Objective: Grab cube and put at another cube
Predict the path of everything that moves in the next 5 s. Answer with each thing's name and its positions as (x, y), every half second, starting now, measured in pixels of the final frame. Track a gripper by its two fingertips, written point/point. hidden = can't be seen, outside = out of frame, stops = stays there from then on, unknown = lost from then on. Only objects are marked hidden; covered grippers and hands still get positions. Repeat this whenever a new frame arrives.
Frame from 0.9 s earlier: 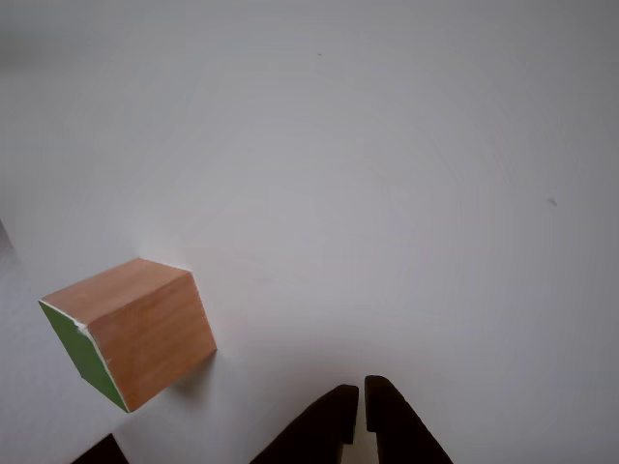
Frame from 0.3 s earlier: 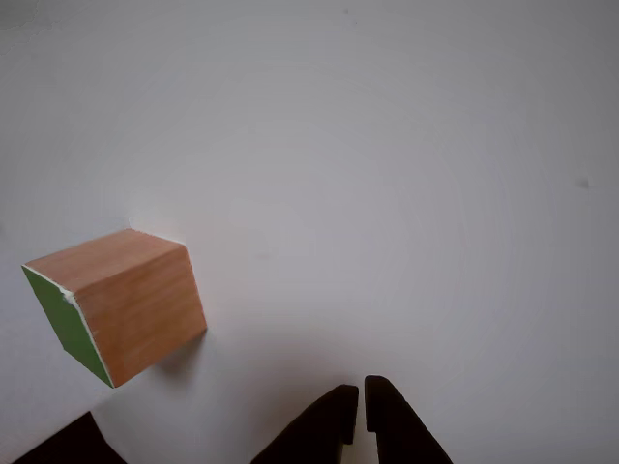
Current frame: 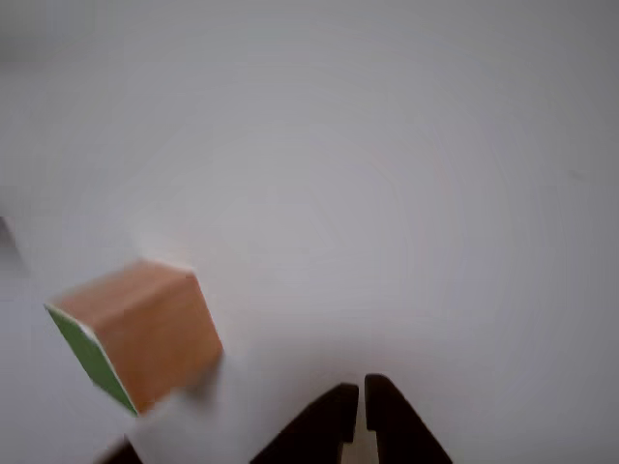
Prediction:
wooden cube with green face: (137, 334) (223, 312) (309, 289) (233, 289) (212, 363) (244, 430) (257, 428) (270, 426) (273, 424) (273, 424) (254, 407)
black gripper: (354, 385)/(369, 375) (202, 392)/(370, 373) (49, 400)/(371, 371) (66, 394)/(371, 370) (73, 392)/(371, 370) (114, 383)/(371, 370) (137, 381)/(373, 371) (160, 378)/(375, 371) (165, 377)/(374, 371) (165, 377)/(374, 371) (138, 378)/(372, 370)

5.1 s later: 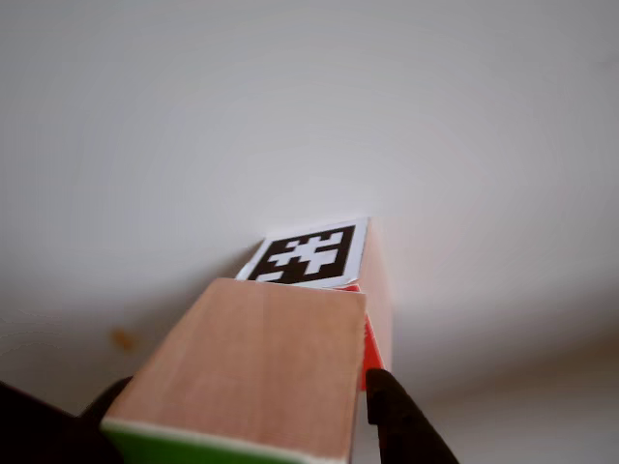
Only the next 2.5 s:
wooden cube with green face: (250, 402) (218, 356) hidden hidden hidden hidden
black gripper: (132, 378)/(371, 369) (125, 390)/(371, 372) (288, 389)/(369, 377) (353, 387)/(369, 378) stops

